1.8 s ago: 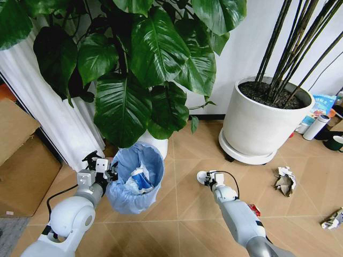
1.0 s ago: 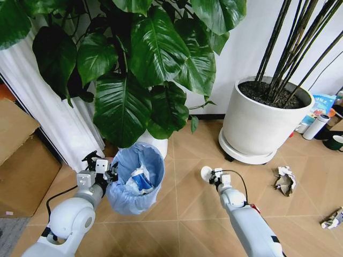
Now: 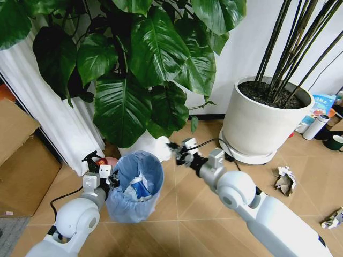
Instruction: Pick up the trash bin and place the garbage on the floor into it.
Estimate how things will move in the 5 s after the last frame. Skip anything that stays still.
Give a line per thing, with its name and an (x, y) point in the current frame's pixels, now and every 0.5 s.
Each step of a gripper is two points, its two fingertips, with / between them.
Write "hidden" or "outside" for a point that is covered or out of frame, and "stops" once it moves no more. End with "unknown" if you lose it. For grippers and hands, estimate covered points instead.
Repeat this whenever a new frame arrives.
white plastic lid: (163, 148) (149, 160) (134, 173) (129, 180) (127, 181) (130, 183) stops
crushed red soda can: hidden hidden hidden hidden hidden (251, 212) (236, 213) (220, 213) (208, 214) (196, 214) (194, 214)
crumpled brown and white paper: (285, 181) (285, 181) (285, 181) (285, 181) (285, 181) (285, 181) (272, 180) (258, 181) (248, 181) (238, 182) (236, 182)
flattened printed carton: (334, 219) (334, 219) (334, 219) (334, 219) (334, 219) (334, 219) (322, 218) (307, 218) (295, 219) (283, 219) (280, 220)
robot's right gripper: (169, 143)/(169, 143) (143, 153)/(143, 153) (145, 154)/(135, 161) (149, 148)/(132, 160) (196, 144)/(178, 151) (227, 160)/(209, 163) (237, 165)/(218, 167) (240, 168)/(220, 170) (241, 170)/(221, 172) (232, 177)/(218, 188) (206, 196)/(199, 213)

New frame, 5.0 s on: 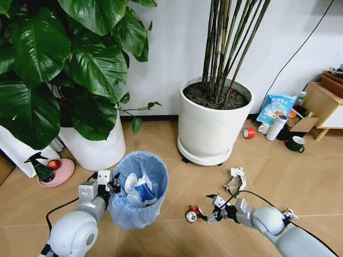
trash bin with blue bag: (139, 190) (138, 189) (138, 189) (138, 188) (138, 187) (138, 186) (138, 185) (140, 185) (141, 184) (152, 179) (168, 178)
white plastic lid: (131, 183) (130, 183) (130, 183) (130, 182) (130, 181) (130, 180) (131, 179) (132, 179) (133, 178) (146, 174) (162, 173)
crushed red soda can: (194, 214) (194, 214) (194, 214) (194, 214) (193, 214) (192, 216) (196, 217) (201, 204) (205, 181) (197, 147) (175, 157)
robot's left gripper: (119, 175)/(119, 175) (118, 174)/(118, 174) (118, 175)/(118, 175) (118, 174)/(118, 174) (118, 173)/(118, 173) (118, 171)/(118, 171) (118, 171)/(118, 171) (119, 171)/(119, 171) (122, 170)/(122, 170) (137, 165)/(137, 165) (152, 163)/(152, 163)
robot's right gripper: (206, 196)/(199, 213) (202, 204)/(196, 222) (199, 209)/(193, 225) (196, 204)/(190, 219) (191, 207)/(185, 223) (190, 209)/(186, 221) (191, 212)/(189, 217) (193, 203)/(191, 206) (200, 171)/(197, 174) (191, 135)/(188, 137) (171, 145)/(167, 149)

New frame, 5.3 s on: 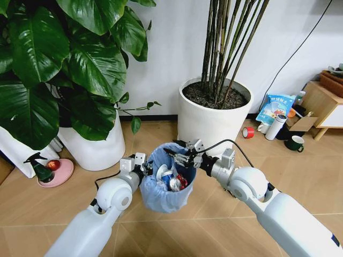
trash bin with blue bag: (168, 177) (157, 178) (150, 179) (151, 183) (152, 186) (152, 186) (150, 184) (150, 184) (151, 182) stops
white plastic lid: (162, 172) (150, 172) (142, 172) (143, 176) (143, 178) (144, 178) (142, 177) (142, 175) (143, 174) stops
crushed red soda can: (178, 183) (168, 184) (161, 186) (162, 190) (163, 193) (163, 193) (161, 192) (162, 191) (162, 190) stops
crumpled brown and white paper: (236, 182) (236, 182) (236, 182) (231, 182) (216, 183) (211, 183) (211, 183) (210, 180) (209, 179) (210, 177) (210, 175)
flattened printed carton: hidden hidden (280, 220) (274, 220) (257, 221) (251, 221) stops
robot's left gripper: (152, 162)/(152, 162) (142, 161)/(142, 161) (131, 165)/(131, 165) (132, 169)/(132, 169) (132, 171)/(132, 171) (133, 171)/(133, 171) (131, 170)/(131, 170) (131, 169)/(131, 169) (132, 167)/(132, 167) stops
robot's right gripper: (174, 142)/(166, 149) (207, 134)/(190, 142) (238, 157)/(219, 161) (249, 172)/(230, 173) (247, 178)/(228, 179) (236, 180)/(222, 187) (218, 190)/(208, 200) (208, 190)/(198, 199) (208, 191)/(202, 196) (205, 191)/(205, 192) (212, 182)/(211, 182)

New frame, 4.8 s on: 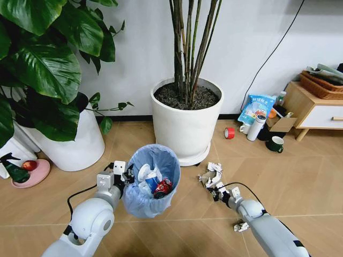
crumpled brown and white paper: (211, 176) (209, 175) (208, 175) (208, 175) (208, 175) (208, 175) (208, 175) (208, 177) (210, 181) (213, 173) (206, 150)
robot's right gripper: (207, 189)/(207, 189) (214, 170)/(214, 170) (213, 158)/(213, 158) (229, 165)/(226, 166) (224, 167)/(214, 171) (216, 166)/(203, 168) (216, 170)/(203, 172) (214, 175)/(209, 175) (212, 176)/(212, 176) (220, 173)/(219, 173) (219, 146)/(219, 146)

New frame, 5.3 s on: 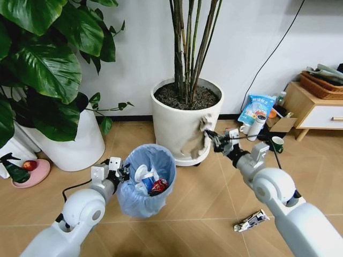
trash bin with blue bag: (146, 180) (152, 182) (155, 180) (155, 178) stops
white plastic lid: (141, 173) (146, 176) (150, 174) (149, 172) stops
crushed red soda can: (158, 187) (163, 190) (167, 186) stops
crumpled brown and white paper: (197, 138) (177, 123) (160, 150) (160, 154) (159, 157) (159, 161) stops
robot's left gripper: (129, 165)/(129, 165) (134, 166)/(134, 166) (139, 164)/(139, 164) (139, 161)/(139, 161) (133, 160)/(133, 160) (136, 160)/(136, 160) stops
robot's right gripper: (207, 130)/(207, 130) (193, 115)/(193, 115) (172, 143)/(172, 143) (176, 142)/(167, 150) (232, 142)/(212, 145) (261, 201)/(242, 192) (271, 220)/(252, 209) (268, 223)/(250, 211) (262, 218)/(246, 206) (259, 218)/(243, 207) (255, 217)/(244, 210)

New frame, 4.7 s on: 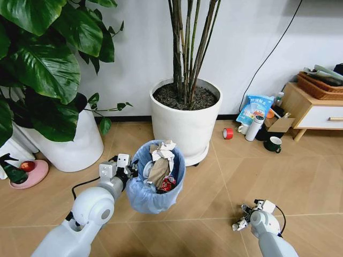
trash bin with blue bag: (156, 177) (155, 176) (156, 176) (157, 177) (157, 179) (161, 181) (167, 183) (167, 182) (167, 180) (167, 177) (161, 172)
white plastic lid: (149, 170) (148, 169) (150, 169) (150, 170) (150, 172) (154, 174) (160, 176) (162, 175) (161, 173) (159, 172) (152, 167)
crushed red soda can: (167, 185) (167, 184) (167, 184) (168, 186) (167, 188) (170, 189) (176, 191) (177, 189) (177, 187) (174, 186) (167, 181)
crumpled brown and white paper: (161, 163) (161, 163) (161, 163) (162, 164) (162, 166) (166, 168) (172, 171) (171, 171) (170, 171) (170, 169) (166, 162)
flattened printed carton: (249, 220) (246, 218) (248, 222) (256, 204) (253, 161) (223, 142) (186, 137) (171, 147) (169, 155) (166, 159) (159, 155)
robot's left gripper: (137, 161)/(137, 161) (137, 161)/(137, 161) (138, 161)/(138, 161) (138, 161)/(138, 161) (138, 163)/(138, 163) (143, 165)/(143, 165) (150, 166)/(150, 166) (151, 165)/(151, 165) (150, 163)/(150, 163) (149, 161)/(149, 161) (142, 158)/(142, 158)
robot's right gripper: (257, 217)/(243, 208) (254, 216)/(245, 211) (254, 214)/(250, 212) (260, 202)/(260, 202) (256, 145)/(256, 145) (219, 113)/(218, 113) (185, 122)/(185, 122) (168, 137)/(167, 137) (165, 144)/(165, 145) (173, 140)/(164, 148) (203, 128)/(184, 136)

